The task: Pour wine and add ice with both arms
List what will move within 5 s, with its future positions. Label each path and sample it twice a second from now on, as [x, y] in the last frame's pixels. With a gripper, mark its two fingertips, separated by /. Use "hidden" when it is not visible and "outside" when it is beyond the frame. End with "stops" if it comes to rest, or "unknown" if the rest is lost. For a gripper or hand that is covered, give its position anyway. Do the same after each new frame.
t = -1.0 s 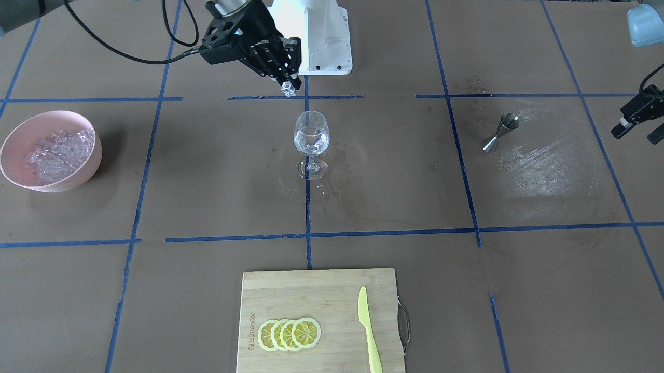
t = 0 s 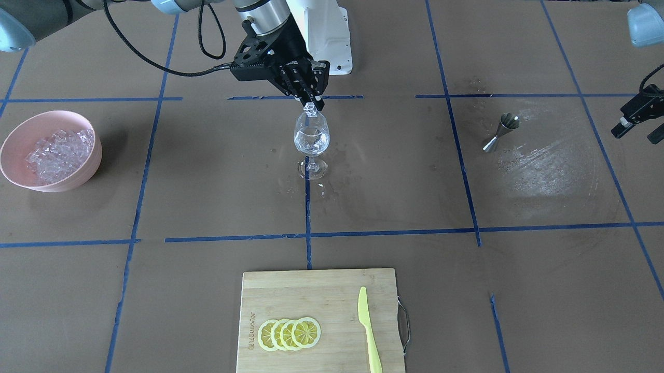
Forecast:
clear ice cube: [310, 108] [311, 130] [311, 138] stops
robot's left gripper: [650, 141]/[617, 135] [652, 141]/[618, 136] outside/[630, 138] outside/[646, 137] outside/[656, 127] outside/[652, 110] outside outside outside outside outside/[663, 104]
robot's right gripper: [321, 106]/[311, 106] [326, 108]/[299, 108] [273, 121]/[236, 121] [118, 152]/[76, 152] outside outside outside outside outside outside outside

